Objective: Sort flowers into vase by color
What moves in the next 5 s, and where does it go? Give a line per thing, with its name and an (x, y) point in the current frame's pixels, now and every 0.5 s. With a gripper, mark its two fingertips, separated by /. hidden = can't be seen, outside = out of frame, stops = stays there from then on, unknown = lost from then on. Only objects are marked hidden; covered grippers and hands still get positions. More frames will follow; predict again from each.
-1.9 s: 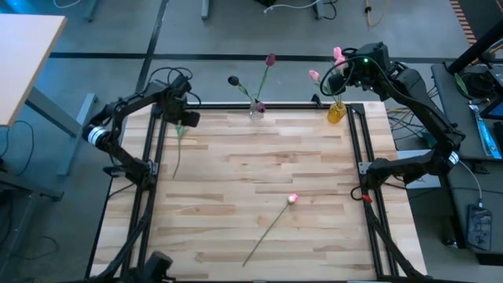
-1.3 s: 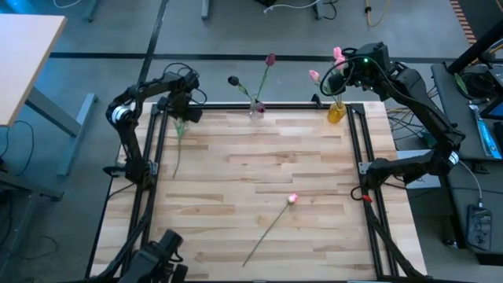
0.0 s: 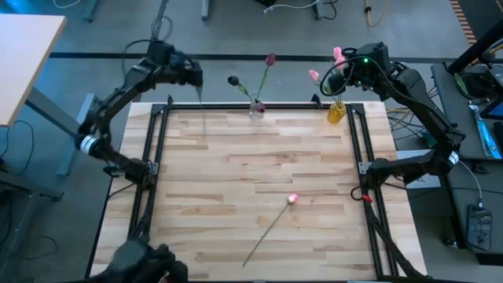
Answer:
dark tulip with green stem: (200, 97) (207, 39) (226, 48) (246, 56) (249, 64) (248, 71) (247, 77) (247, 78) stops
robot's left gripper: (200, 79)/(200, 79) (199, 19)/(199, 19) (230, 10)/(230, 10) (246, 31)/(246, 31) (245, 47)/(245, 47) (244, 58)/(244, 58) (244, 58)/(246, 61) (241, 62)/(246, 68) (237, 66)/(243, 73) (231, 61)/(237, 68) (232, 51)/(237, 58)

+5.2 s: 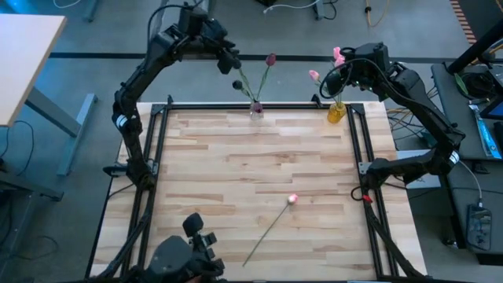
pink tulip with green stem: (271, 226) (271, 226) (271, 226) (271, 226) (271, 226) (271, 226) (270, 216) (282, 160) (318, 105) (341, 87) (344, 84)
robot's left gripper: (234, 47)/(237, 53) (240, 67)/(241, 68) (219, 96)/(219, 96) (206, 102)/(206, 102) (206, 109)/(206, 109) (206, 110)/(206, 110) (207, 111)/(207, 111) (211, 108)/(211, 108) (219, 97)/(219, 97) (220, 91)/(220, 91) (218, 85)/(218, 85)
robot's right gripper: (340, 69)/(340, 68) (320, 88)/(320, 88) (301, 138)/(301, 138) (296, 175)/(296, 175) (285, 202)/(288, 203) (283, 207)/(289, 210) (279, 196)/(280, 196) (277, 142)/(277, 142) (313, 84)/(313, 84) (343, 69)/(343, 69) (347, 66)/(347, 66)

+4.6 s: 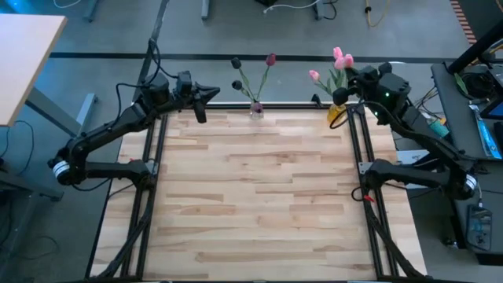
pink tulip with green stem: (344, 85) (344, 84) (343, 85) (342, 87) (340, 90) (338, 94) (336, 98) (337, 105) stops
robot's left gripper: (219, 89)/(219, 89) (218, 85)/(218, 85) (218, 85)/(218, 85) (218, 85)/(218, 85) (218, 85)/(218, 85) (218, 86)/(218, 86) (219, 88)/(219, 88) (229, 109)/(229, 109) (230, 131)/(230, 131) (226, 146)/(226, 146) (210, 148)/(210, 148)
robot's right gripper: (346, 68)/(346, 68) (347, 66)/(347, 66) (346, 67)/(346, 67) (346, 68)/(346, 68) (342, 79)/(342, 79) (338, 84)/(345, 82) (341, 87)/(350, 82) (342, 93)/(343, 91) (330, 112)/(330, 112) (309, 134)/(309, 134) (311, 143)/(311, 143)

